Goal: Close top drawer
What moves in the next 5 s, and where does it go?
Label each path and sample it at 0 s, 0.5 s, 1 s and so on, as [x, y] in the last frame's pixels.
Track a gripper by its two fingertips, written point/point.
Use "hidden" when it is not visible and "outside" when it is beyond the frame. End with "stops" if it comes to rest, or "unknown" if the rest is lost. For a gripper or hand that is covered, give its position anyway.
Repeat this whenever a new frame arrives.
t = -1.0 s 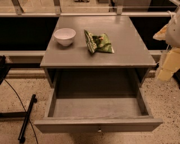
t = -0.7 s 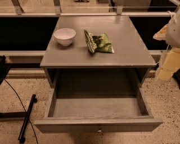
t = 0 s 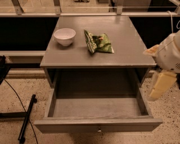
robot gripper with yellow fingers: [144, 53]/[150, 100] [134, 71]/[145, 118] [130, 86]/[145, 134] [131, 106]/[141, 137] [132, 127]/[134, 133] [133, 129]/[134, 131] [130, 130]/[131, 133] [126, 133]/[127, 135] [125, 134]/[125, 136] [120, 130]/[121, 133] [118, 127]/[118, 130]

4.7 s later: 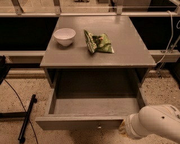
gray wooden drawer: [98, 98] [98, 97] [98, 95] [98, 93] [98, 93] [98, 91] [97, 87] [97, 84] [97, 82] [96, 80] [96, 80]
robot gripper with yellow fingers: [119, 129]/[120, 132] [117, 127]/[118, 129] [116, 124]/[116, 126] [115, 122]/[115, 124] [114, 120]/[115, 122] [114, 115]/[114, 118] [113, 108]/[114, 110] [110, 103]/[110, 105] [108, 99]/[108, 100] [109, 95]/[109, 97] [112, 94]/[112, 96]

